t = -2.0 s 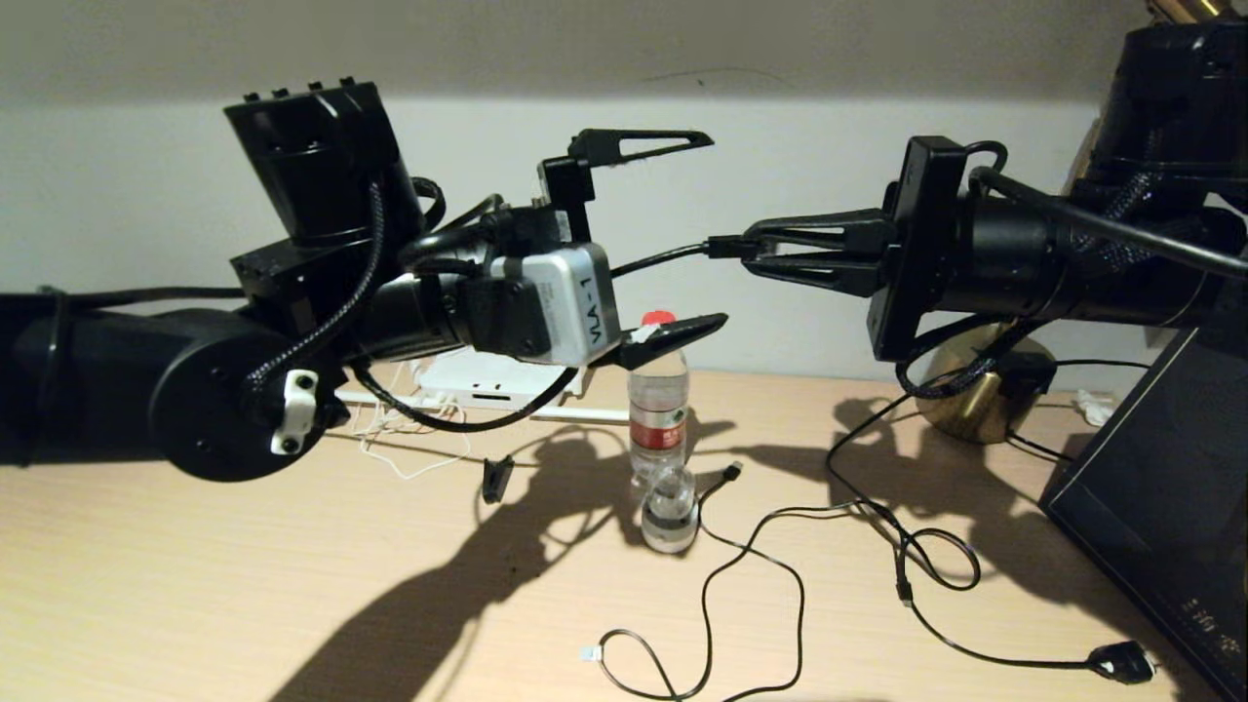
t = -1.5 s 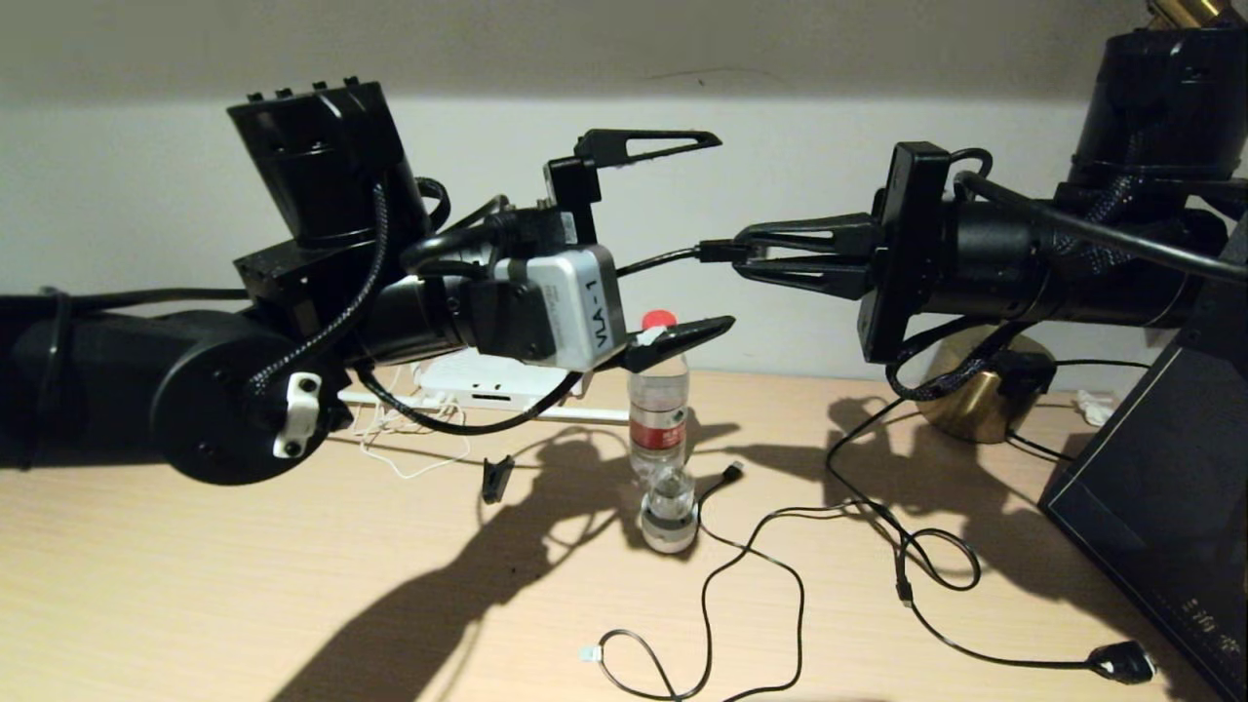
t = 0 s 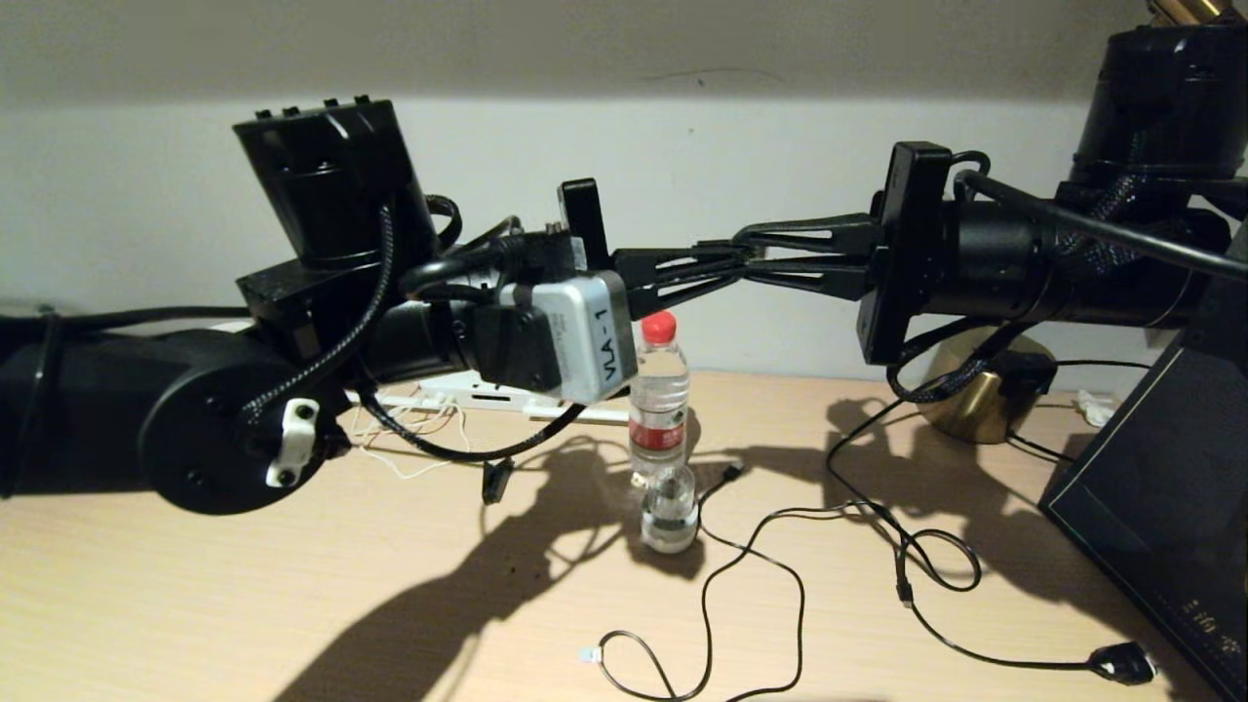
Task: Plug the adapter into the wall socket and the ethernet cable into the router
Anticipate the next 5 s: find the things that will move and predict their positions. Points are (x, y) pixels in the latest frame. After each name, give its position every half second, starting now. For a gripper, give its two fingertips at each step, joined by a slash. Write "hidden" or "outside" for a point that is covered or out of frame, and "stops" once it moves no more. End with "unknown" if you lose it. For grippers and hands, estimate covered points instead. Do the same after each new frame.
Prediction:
robot's left gripper: (747, 264)/(747, 268) (720, 224)/(726, 301) (709, 181)/(722, 331) (714, 157)/(730, 334) (720, 188)/(732, 297) (730, 250)/(730, 255) (726, 226)/(732, 282) (727, 160)/(742, 303) (731, 141)/(749, 311) (715, 153)/(734, 329) (719, 193)/(731, 298)

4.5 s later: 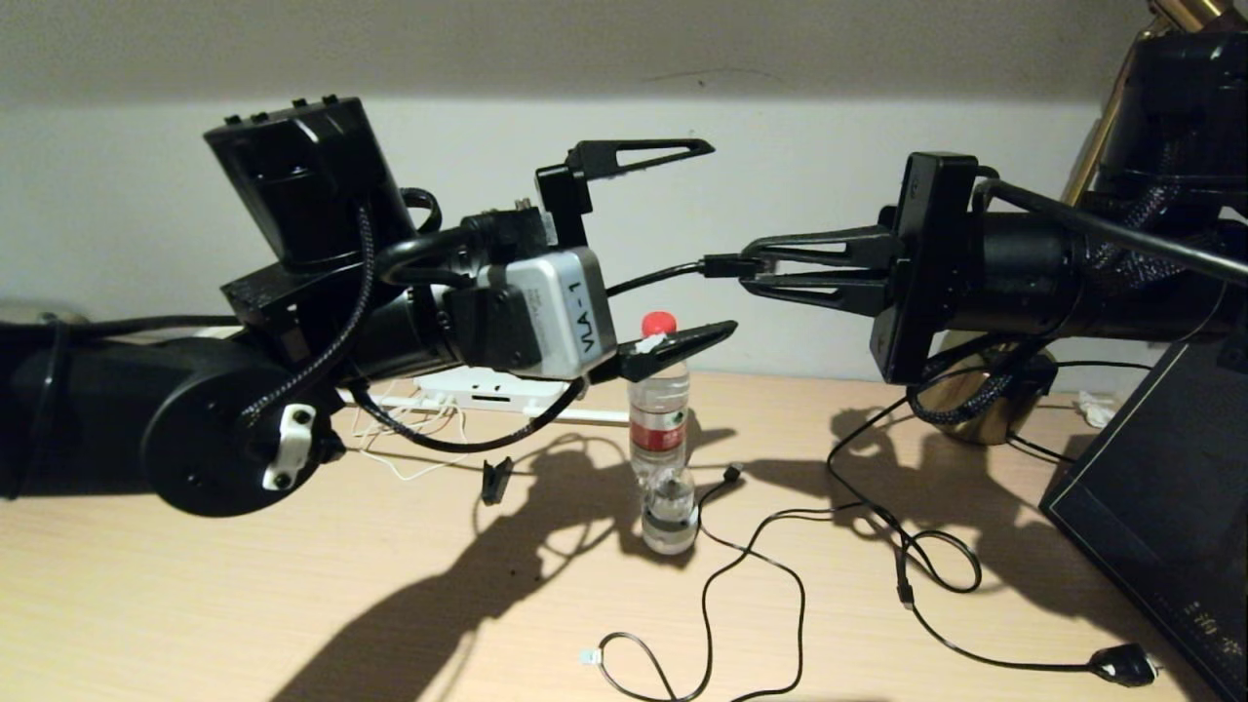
black ethernet cable: (671, 271) (671, 271) (675, 267) (675, 265) (590, 289) (470, 337) (357, 405) (325, 484) (339, 495) (335, 533) (335, 542)
robot's left gripper: (715, 153)/(735, 329) (718, 190)/(730, 301) (738, 251)/(739, 261) (743, 251)/(744, 262) (702, 267)/(703, 277) (540, 257)/(544, 262) (482, 289)/(485, 290) (456, 357)/(460, 356) (455, 373)/(459, 372) (452, 420)/(457, 419) (446, 429)/(451, 428)
robot's right gripper: (750, 260)/(749, 273) (751, 260)/(750, 273) (752, 258)/(751, 271) (751, 252)/(749, 282) (781, 186)/(769, 304) (907, 169)/(920, 260) (1206, 291)/(1209, 292) outside outside outside outside

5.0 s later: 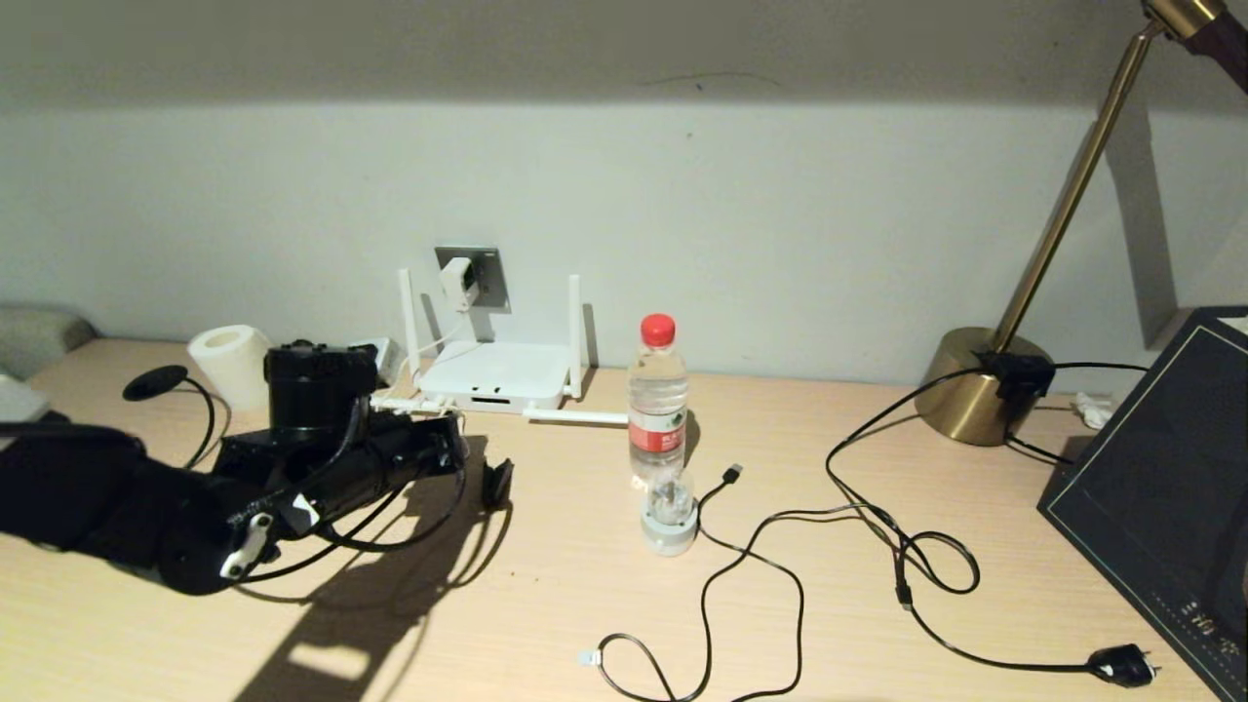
black ethernet cable: (335, 542) (334, 550) (321, 550) (316, 547) (318, 539) (318, 536) (315, 538) (308, 540) (307, 532) (309, 523) (312, 521)
robot's left gripper: (446, 429)/(451, 428) (444, 446)/(449, 446) (456, 431)/(460, 431) (469, 432)/(473, 432) (472, 424)/(476, 424) (472, 419)/(476, 419) (469, 424)/(473, 424) (460, 431)/(464, 431) (460, 423)/(464, 423) (465, 413)/(469, 413) (463, 412)/(467, 412)

